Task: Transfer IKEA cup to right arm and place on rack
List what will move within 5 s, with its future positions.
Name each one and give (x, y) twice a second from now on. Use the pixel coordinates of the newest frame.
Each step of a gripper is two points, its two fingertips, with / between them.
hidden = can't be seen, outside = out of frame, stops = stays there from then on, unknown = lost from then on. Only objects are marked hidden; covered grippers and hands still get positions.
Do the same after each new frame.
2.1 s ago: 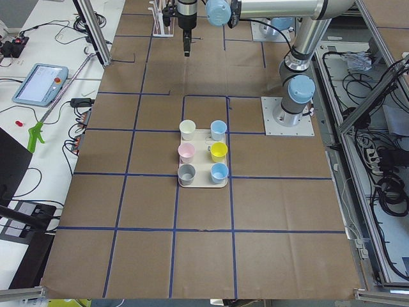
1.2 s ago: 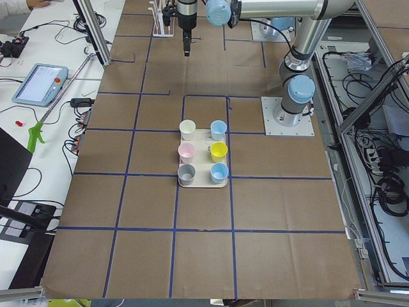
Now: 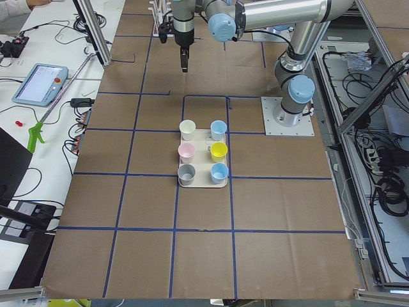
cream white cup: (187, 130) (187, 130) (187, 130) (187, 130) (187, 130) (187, 130) (184, 130) (178, 123) (169, 104) (165, 76) (161, 47)
robot's left gripper: (185, 71)/(186, 57) (188, 94)/(189, 79) (185, 111)/(187, 96) (189, 126)/(190, 112) (190, 131)/(191, 116) (190, 131)/(191, 119) (187, 126)/(187, 124) (179, 114)/(179, 113) (165, 89)/(165, 88) (152, 54)/(153, 53) (152, 28)/(152, 28)
robot's right gripper: outside outside outside outside outside outside outside outside/(181, 4) outside/(188, 6) outside/(190, 8) outside/(190, 11)

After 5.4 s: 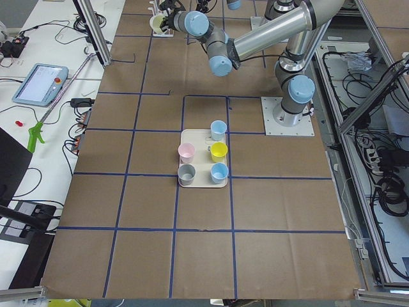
cream white cup: (158, 24) (178, 22) (181, 21) (183, 20) (185, 19) (185, 19) (185, 19) (185, 17) (186, 16) (184, 14) (176, 8)
robot's left gripper: (166, 19)/(167, 19) (186, 19)/(187, 19) (192, 16)/(192, 16) (192, 16)/(193, 15) (192, 16)/(193, 15) (192, 16)/(192, 15) (192, 16)/(193, 16) (192, 16)/(193, 15) (187, 19)/(195, 13) (181, 24)/(194, 13) (172, 34)/(184, 21)
robot's right gripper: outside/(190, 16) outside/(188, 15) (180, 2)/(188, 18) (181, 6)/(190, 21) (180, 7)/(189, 22) (177, 11)/(187, 26) (177, 12)/(186, 27) (177, 14)/(184, 25) (177, 14)/(184, 25) (177, 13)/(184, 24) (169, 5)/(176, 17)

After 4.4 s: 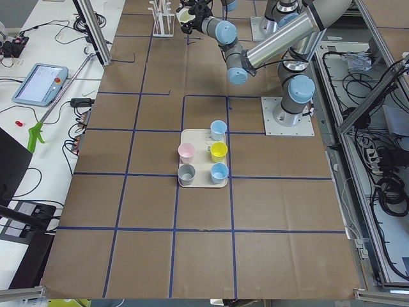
cream white cup: (186, 15) (178, 9) (174, 6) hidden hidden hidden hidden (150, 2) (150, 8) (151, 15) (151, 15)
robot's left gripper: (183, 23)/(196, 12) (175, 31)/(187, 18) (163, 46)/(171, 30) (159, 51)/(162, 35) (183, 54)/(182, 40) (195, 56)/(195, 43) (210, 76)/(211, 62) (227, 101)/(228, 86) (224, 116)/(225, 101) (220, 126)/(221, 112) (222, 129)/(223, 115)
robot's right gripper: (178, 13)/(184, 25) (172, 9)/(179, 20) outside/(167, 6) outside outside outside outside (144, 0)/outside (144, 4)/outside stops

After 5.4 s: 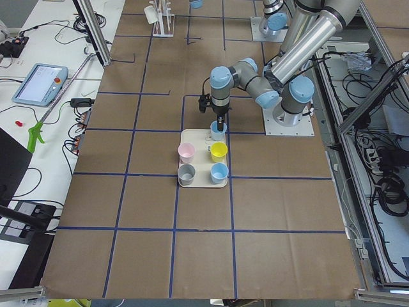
light blue cup: (219, 130) (210, 124) (201, 118) (190, 103) (177, 69) (163, 35) (162, 22) (171, 23) (176, 25) stops
robot's left gripper: (221, 131)/(221, 118) (219, 126)/(219, 125) (209, 120)/(209, 120) (188, 99)/(188, 98) (165, 61)/(166, 60) (162, 23)/(162, 23) (168, 13)/(168, 13) (178, 20)/(178, 20) (183, 22)/(183, 22) stops
robot's right gripper: outside outside outside outside outside/(179, 3) outside/(183, 4) outside/(183, 3) outside/(183, 7) outside/(185, 13) (178, 5)/(186, 21) (177, 10)/(185, 25)

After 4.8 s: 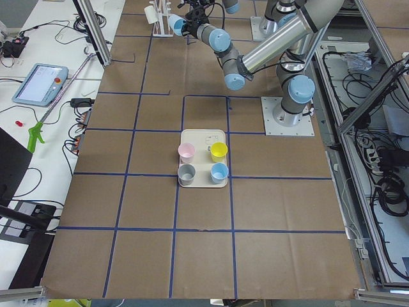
light blue cup: (178, 24) (178, 24) (178, 24) (178, 24) (178, 24) (177, 23) (176, 21) (168, 14) (158, 2) hidden hidden
robot's left gripper: (185, 23)/(185, 22) (185, 21)/(186, 21) (185, 21)/(186, 21) (185, 21)/(186, 21) (185, 21)/(186, 21) (184, 21)/(186, 19) (178, 24)/(192, 14) (167, 38)/(179, 25) (156, 57)/(163, 41) (157, 64)/(159, 48) (174, 59)/(174, 45)
robot's right gripper: (179, 9)/(187, 24) (174, 11)/(182, 27) (171, 13)/(180, 29) (172, 16)/(180, 30) (172, 19)/(178, 30) (172, 19)/(178, 30) (171, 18)/(177, 29) (162, 7)/(168, 18) outside/(157, 1) outside outside

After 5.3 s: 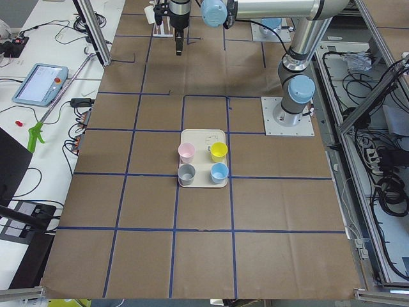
robot's left gripper: (180, 55)/(180, 41) (188, 57)/(187, 44) stops

